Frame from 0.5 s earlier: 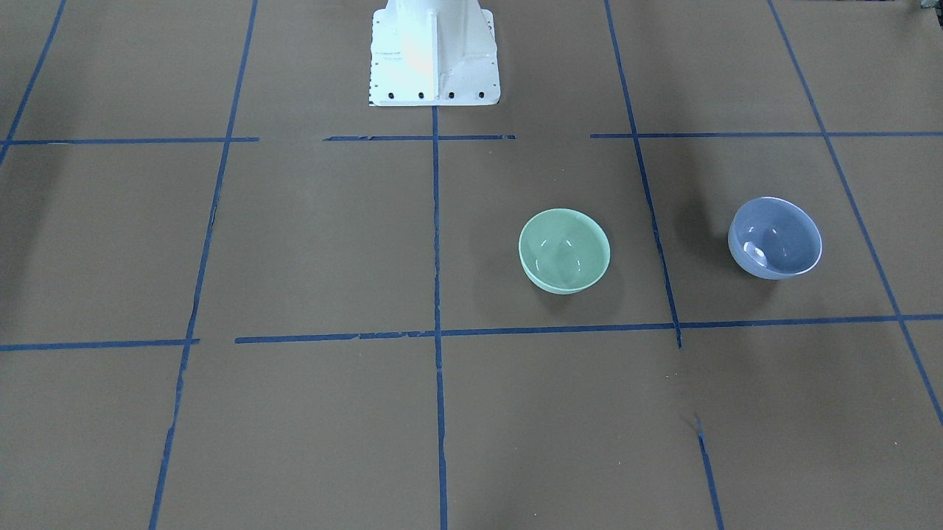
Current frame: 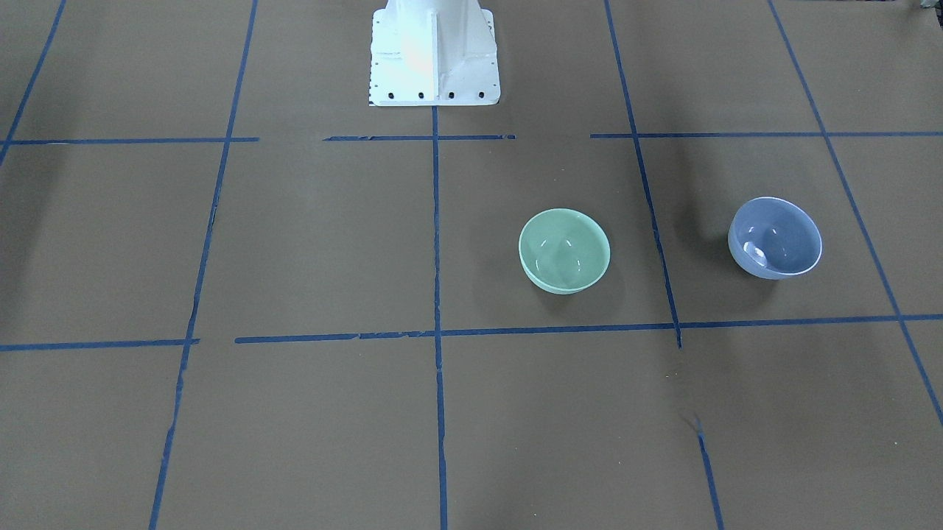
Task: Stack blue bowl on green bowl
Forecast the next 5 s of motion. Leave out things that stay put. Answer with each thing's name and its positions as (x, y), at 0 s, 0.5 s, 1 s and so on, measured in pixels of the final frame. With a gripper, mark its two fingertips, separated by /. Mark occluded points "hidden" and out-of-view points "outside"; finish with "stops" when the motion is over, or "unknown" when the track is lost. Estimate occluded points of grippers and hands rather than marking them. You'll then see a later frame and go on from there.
blue bowl: (775, 239) (775, 239) (775, 239) (775, 239) (775, 239) (770, 224) (765, 208) (747, 184) (728, 161) (681, 164) (607, 195)
robot's left gripper: outside outside outside/(906, 203) (867, 219)/(823, 219) (823, 231)/(781, 230) (796, 234)/(783, 233) (793, 216)/(791, 216) (816, 177)/(814, 177) (822, 150)/(819, 149) (683, 161)/(680, 161) (622, 191)/(620, 191)

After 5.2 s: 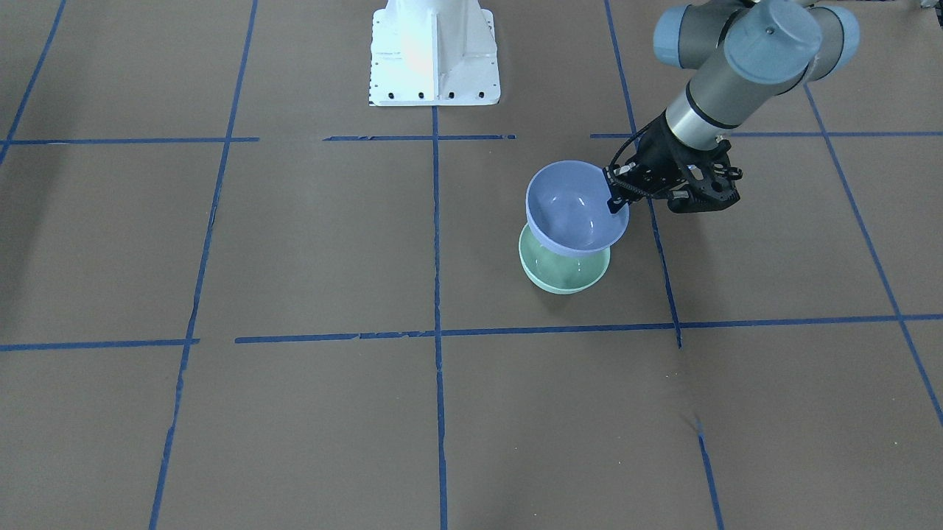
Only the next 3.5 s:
blue bowl: (576, 208) (573, 222) (570, 236) (567, 246) stops
robot's left gripper: (613, 208)/(610, 208) (610, 229)/(607, 229) (616, 231)/(592, 230) (674, 242)/(623, 230) (820, 261)/(755, 244) outside/(917, 224) outside outside

